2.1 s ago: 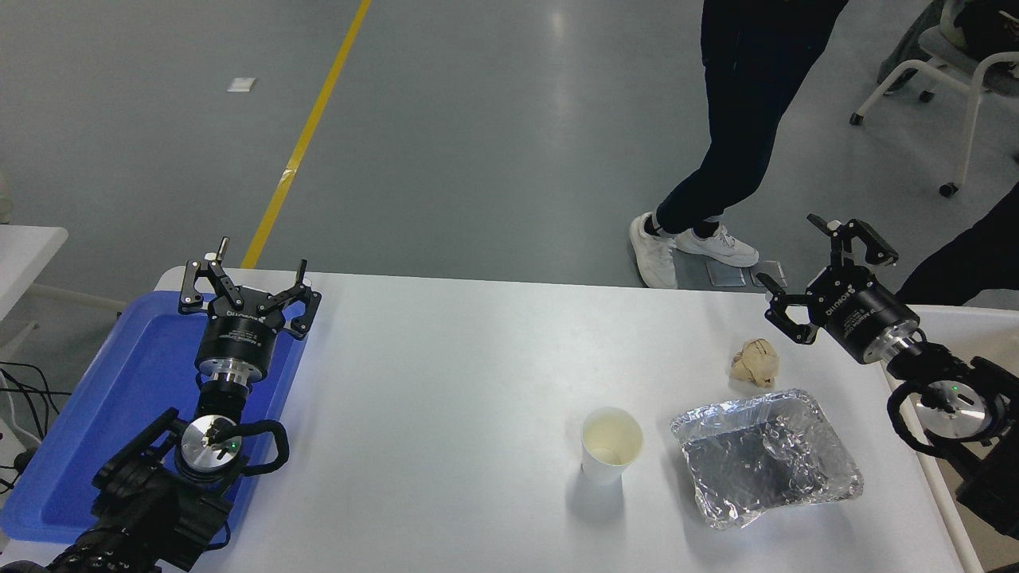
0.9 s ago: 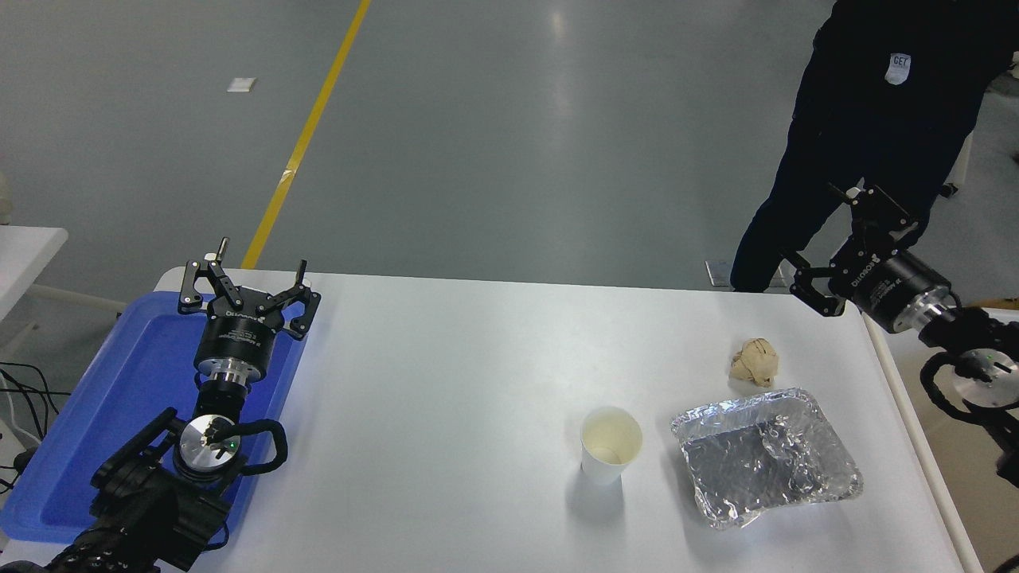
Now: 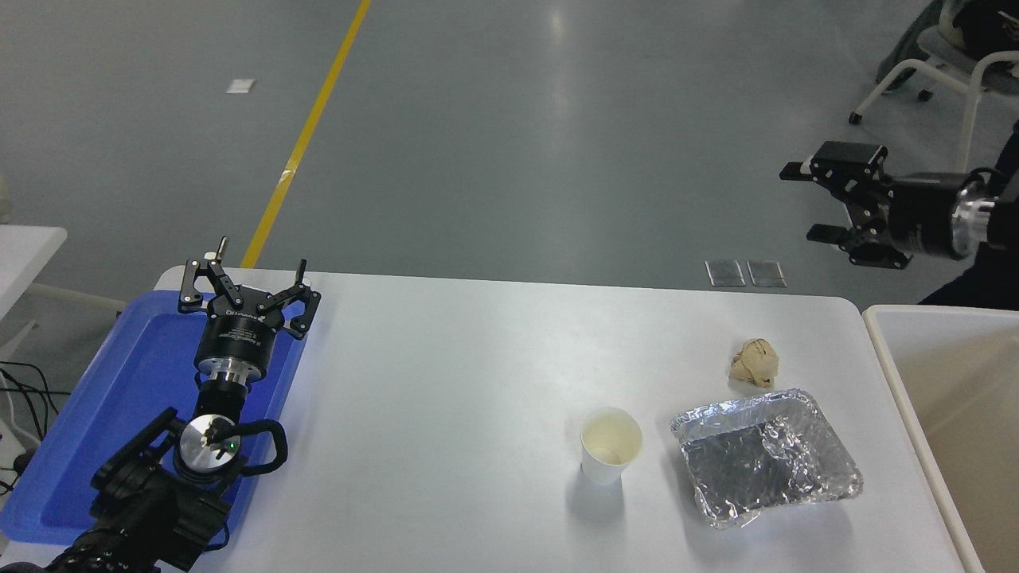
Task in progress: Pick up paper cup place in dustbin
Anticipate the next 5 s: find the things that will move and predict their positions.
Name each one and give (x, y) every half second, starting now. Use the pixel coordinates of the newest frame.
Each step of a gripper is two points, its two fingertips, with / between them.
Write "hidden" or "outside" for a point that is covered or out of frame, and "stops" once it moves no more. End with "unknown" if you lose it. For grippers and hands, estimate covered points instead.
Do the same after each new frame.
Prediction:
robot's right gripper: (782, 194)/(816, 242) (756, 252)/(815, 274) (724, 286)/(793, 284) (668, 295)/(741, 295) (682, 333)/(761, 337) (720, 327)/(803, 334) (719, 329)/(799, 335) (677, 360)/(747, 359) (638, 403)/(700, 400) (614, 423)/(674, 421) (616, 439)/(650, 439)

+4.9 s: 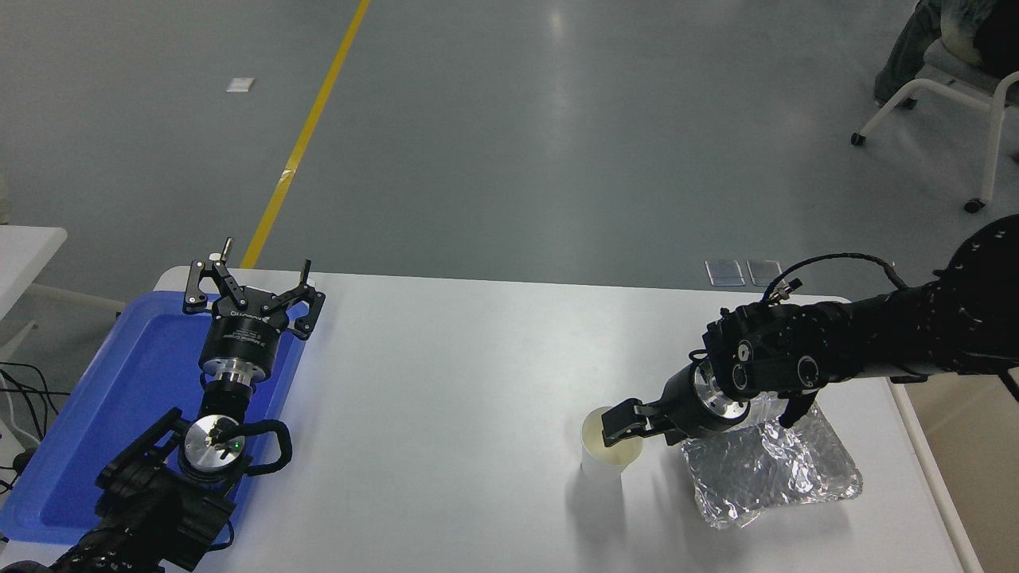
white paper cup: (610, 446) (610, 444) (611, 439) (649, 393) (706, 319) (754, 283) (797, 274) (919, 281) (1014, 296) hidden hidden
robot's right gripper: (612, 437)/(658, 436) (632, 441)/(632, 441) (633, 434)/(633, 434) (673, 391)/(673, 391) (731, 308)/(731, 308) (784, 263)/(784, 263) (835, 263)/(835, 263) (967, 273)/(967, 273) outside outside outside

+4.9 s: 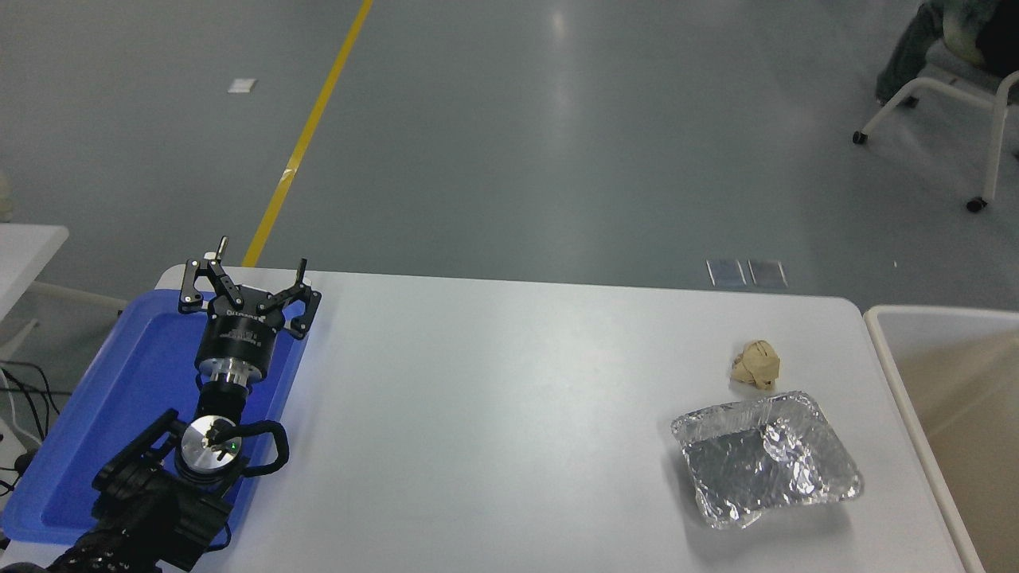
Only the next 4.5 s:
white paper cup: hidden (1001, 422) (979, 439) hidden hidden hidden hidden hidden hidden hidden
robot's right gripper: outside outside (979, 424)/outside (961, 359)/outside (899, 255)/(970, 260) (769, 211)/(834, 208) (667, 272)/(731, 255) (626, 338)/(700, 327) (694, 370)/(775, 353) (718, 367)/(802, 348)

